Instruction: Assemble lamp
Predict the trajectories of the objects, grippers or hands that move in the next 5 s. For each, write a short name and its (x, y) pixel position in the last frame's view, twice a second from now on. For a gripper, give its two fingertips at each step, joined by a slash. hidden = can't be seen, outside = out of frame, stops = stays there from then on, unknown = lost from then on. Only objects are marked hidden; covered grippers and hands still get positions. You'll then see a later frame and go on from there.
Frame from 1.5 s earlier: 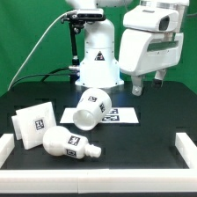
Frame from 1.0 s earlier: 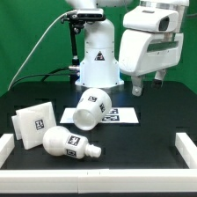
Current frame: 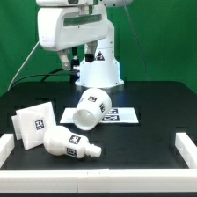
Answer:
white light bulb: (70, 143) (71, 142) (73, 140) (74, 140) (73, 140) (72, 141) (73, 140) stops
robot gripper: (67, 69)/(89, 61) (52, 75)/(76, 67) (37, 81)/(62, 72) (22, 90)/(51, 80) (13, 96)/(46, 86) (12, 96)/(46, 87) (10, 95)/(43, 86) (10, 95)/(43, 87) (7, 107)/(40, 97) (6, 107)/(39, 98) (8, 120)/(43, 109)

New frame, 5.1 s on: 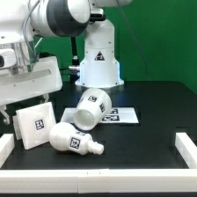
white square lamp base: (34, 125) (34, 125) (34, 125) (37, 125) (36, 124) (29, 100) (30, 102) (31, 103) (29, 102) (27, 101) (35, 108)
robot gripper: (8, 123)/(44, 111) (14, 126)/(45, 116) (19, 129)/(45, 119) (20, 128)/(45, 119) (19, 127)/(43, 119) (16, 102)/(34, 96) (22, 104)/(31, 97) (29, 105)/(27, 97) (34, 103)/(18, 98) (39, 101)/(14, 100) (46, 110)/(21, 109)

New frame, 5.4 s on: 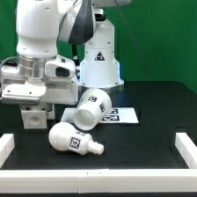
robot gripper: (48, 114)/(23, 114) (47, 114)/(22, 114) (51, 117)/(16, 115) (48, 110)/(15, 104) (44, 103)/(13, 94) (36, 102)/(24, 93) (28, 100)/(36, 92) (22, 100)/(44, 93) (18, 100)/(48, 95) (14, 100)/(52, 98) (14, 101)/(55, 98)

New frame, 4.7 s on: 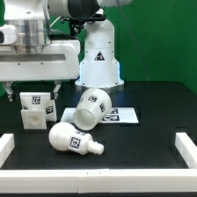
white square lamp base: (38, 110) (38, 110) (38, 110) (38, 110) (38, 110) (38, 110) (38, 110) (39, 110) (41, 109) (50, 98) (70, 72)
robot gripper: (12, 101)/(54, 99) (16, 100)/(56, 98) (19, 100)/(58, 97) (21, 101)/(60, 98) (18, 104)/(57, 102) (20, 103)/(59, 101) (21, 111)/(56, 108) (23, 116)/(53, 113) (25, 116)/(52, 113) (33, 105)/(60, 101) (52, 77)/(83, 71)

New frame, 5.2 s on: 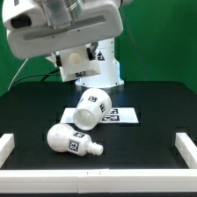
white square lamp base: (78, 62) (96, 77) (127, 94) (152, 113) (161, 139) (168, 152) (168, 154) (166, 155) stops
robot gripper: (59, 66)/(92, 59) (76, 74)/(112, 69) (106, 85)/(145, 81) (130, 100)/(171, 96) (141, 128)/(180, 125) (148, 142)/(188, 139) (147, 145)/(193, 141) (145, 146)/(195, 142) (135, 125)/(188, 121) (136, 127)/(186, 122) (88, 119)/(133, 113)

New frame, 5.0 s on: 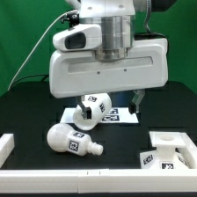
white light bulb: (72, 141) (72, 141) (72, 141) (72, 141) (72, 141) (72, 142) (69, 137) (53, 129) (43, 124) (42, 121) (42, 121)
robot gripper: (88, 119)/(133, 113) (81, 123)/(120, 115) (73, 132)/(105, 120) (65, 142)/(90, 127) (63, 155)/(89, 139) (70, 152)/(84, 142) (73, 147)/(79, 137) (66, 136)/(58, 128) (60, 128)/(43, 121) (57, 123)/(37, 118) (56, 121)/(35, 117)

